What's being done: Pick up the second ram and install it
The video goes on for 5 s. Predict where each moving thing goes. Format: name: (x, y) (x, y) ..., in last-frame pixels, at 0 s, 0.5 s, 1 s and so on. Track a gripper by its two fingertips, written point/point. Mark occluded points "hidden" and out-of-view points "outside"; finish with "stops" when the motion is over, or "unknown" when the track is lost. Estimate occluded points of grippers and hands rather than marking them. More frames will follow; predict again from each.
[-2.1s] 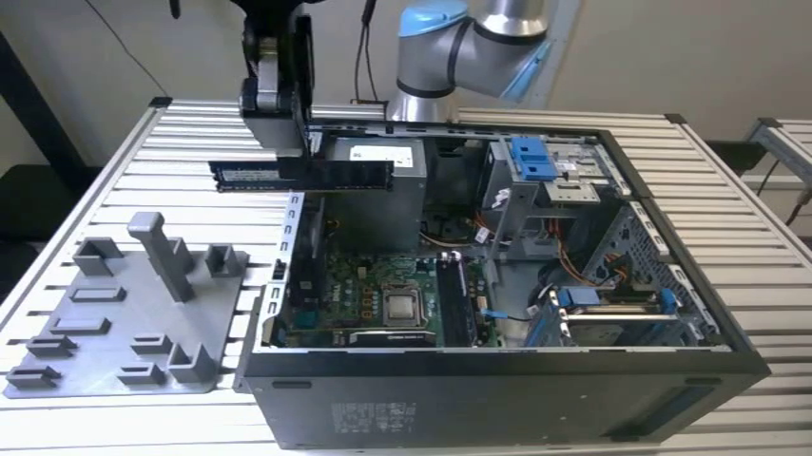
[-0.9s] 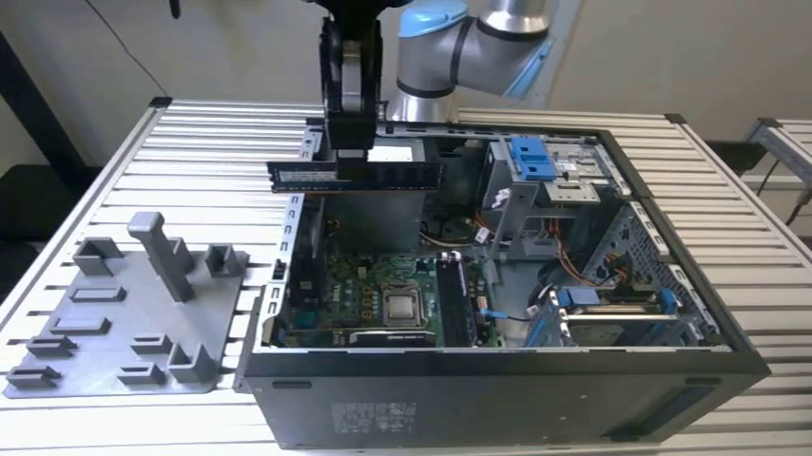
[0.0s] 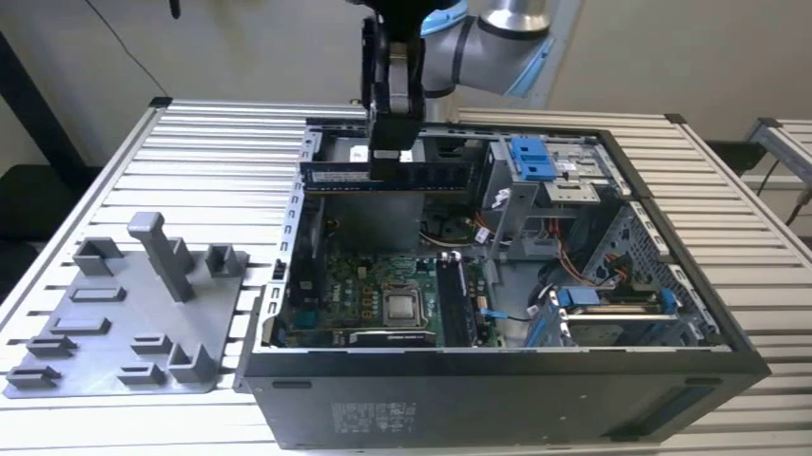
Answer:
RAM stick: (386, 177) (399, 177) (413, 177) (429, 177) (445, 178) (462, 179) (487, 180) (509, 181) (526, 182) (535, 182) (535, 182)
gripper: (382, 172)/(382, 176) (396, 172)/(396, 176) (407, 172)/(407, 176) (420, 172)/(420, 176) (439, 172)/(440, 176) (461, 173)/(462, 176) (486, 174)/(488, 177) (507, 175)/(509, 178) (526, 176)/(528, 179) stops

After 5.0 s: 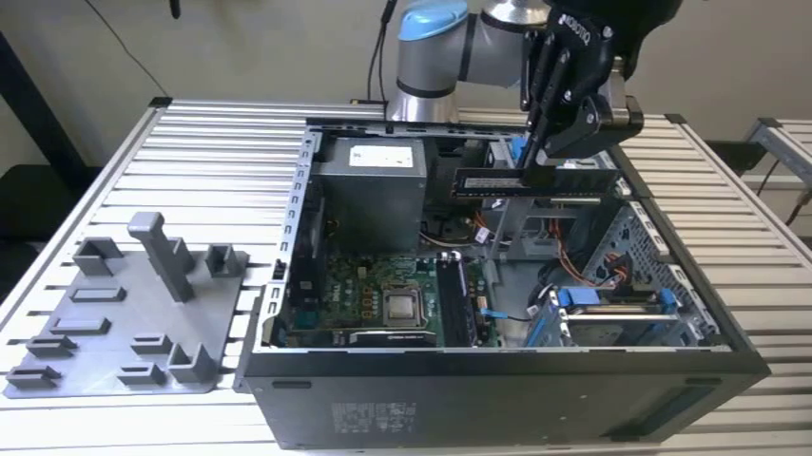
RAM stick: (535, 182) (531, 178) (528, 173) (526, 167) (523, 162) (521, 157) (517, 152) (513, 145) (507, 136) (499, 126) (492, 116)
gripper: (531, 175)/(533, 179) (529, 172)/(531, 176) (523, 163)/(524, 167) (519, 158)/(520, 162) (517, 154)/(518, 157) (514, 150)/(515, 153) (512, 145)/(513, 149) (508, 140)/(509, 143) (501, 131)/(502, 134) (492, 120)/(493, 123) (484, 109)/(485, 112)

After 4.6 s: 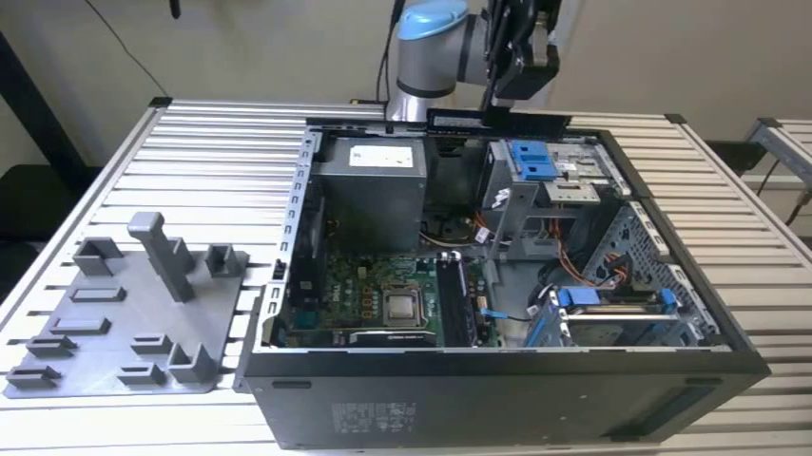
RAM stick: (497, 124) (490, 114) (486, 109) stops
gripper: (490, 117)/(491, 120) (483, 107)/(483, 110) (477, 101)/(478, 103) stops

